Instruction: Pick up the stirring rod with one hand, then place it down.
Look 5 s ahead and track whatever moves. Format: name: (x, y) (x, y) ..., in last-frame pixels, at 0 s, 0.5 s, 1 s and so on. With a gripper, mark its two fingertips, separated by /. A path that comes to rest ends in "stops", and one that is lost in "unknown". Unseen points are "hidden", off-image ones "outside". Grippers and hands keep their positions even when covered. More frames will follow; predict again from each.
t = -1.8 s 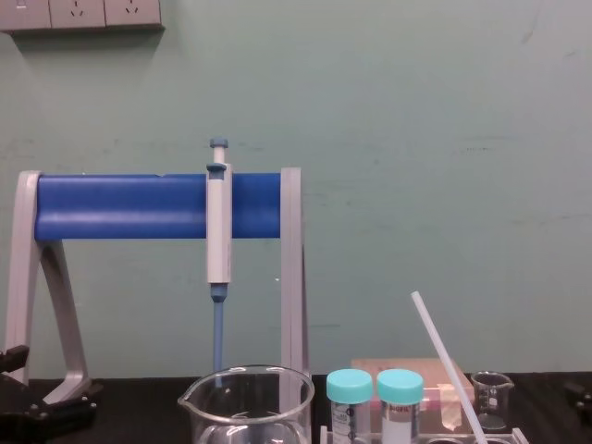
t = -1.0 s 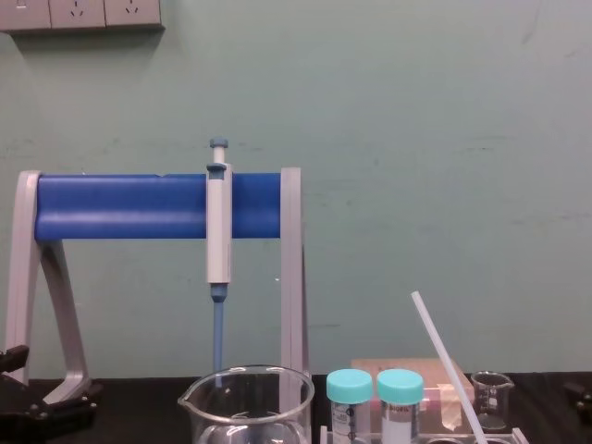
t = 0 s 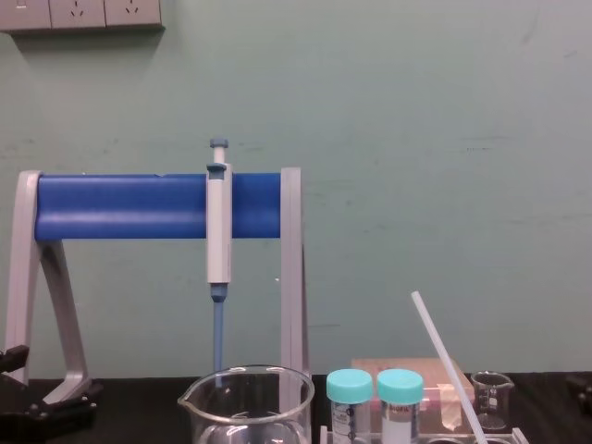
white stirring rod: (464, 404) (464, 404) (464, 404) (464, 404) (464, 404) (466, 404) (470, 404) (474, 403) (465, 362) (495, 273) (529, 195)
right black gripper: (569, 386)/(590, 365) (503, 334)/(544, 321) (447, 296)/(501, 289) (430, 311)/(479, 302) (412, 325)/(457, 316) (411, 330)/(447, 322) (420, 328)/(444, 323) (429, 327)/(441, 324) (426, 280)/(442, 276) (467, 190)/(486, 185) (510, 111)/(530, 107)

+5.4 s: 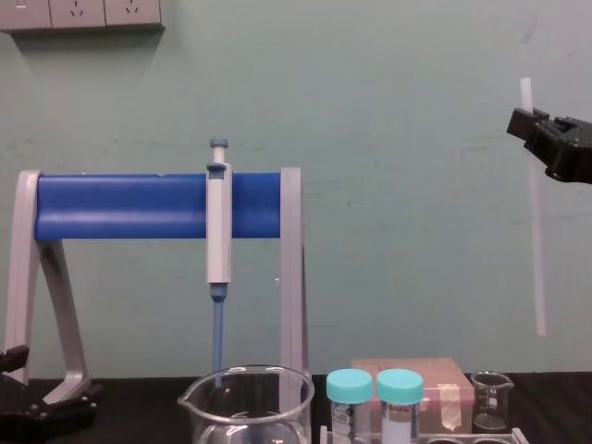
white stirring rod: (534, 206) (531, 216) (525, 223) (521, 229) (520, 229) (519, 230) (519, 231) (518, 231) (514, 235) (488, 257) (465, 283)
right black gripper: (513, 123)/(534, 119) (510, 131)/(530, 128) (503, 139)/(523, 135) (498, 145)/(517, 141) (497, 146)/(517, 142) (496, 146)/(516, 142) (495, 146)/(515, 143) (494, 148)/(514, 144) (491, 152)/(511, 148) (465, 171)/(484, 168) (443, 194)/(461, 191)

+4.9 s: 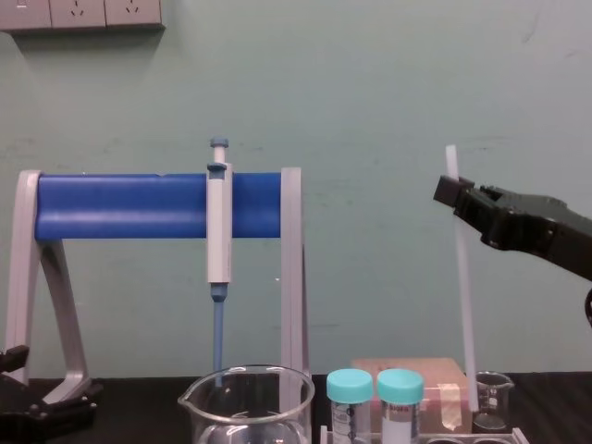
white stirring rod: (462, 278) (475, 302) (479, 323) (475, 345) (475, 371) (478, 384) (480, 390) (475, 396) (465, 403) stops
right black gripper: (440, 190)/(459, 187) (451, 213)/(470, 210) (454, 235)/(473, 232) (450, 258)/(468, 255) (447, 287)/(464, 283) (450, 301)/(466, 297) (452, 308)/(468, 304) (445, 309)/(469, 303) (448, 313)/(485, 305) (483, 324)/(526, 315) (517, 334)/(567, 325)

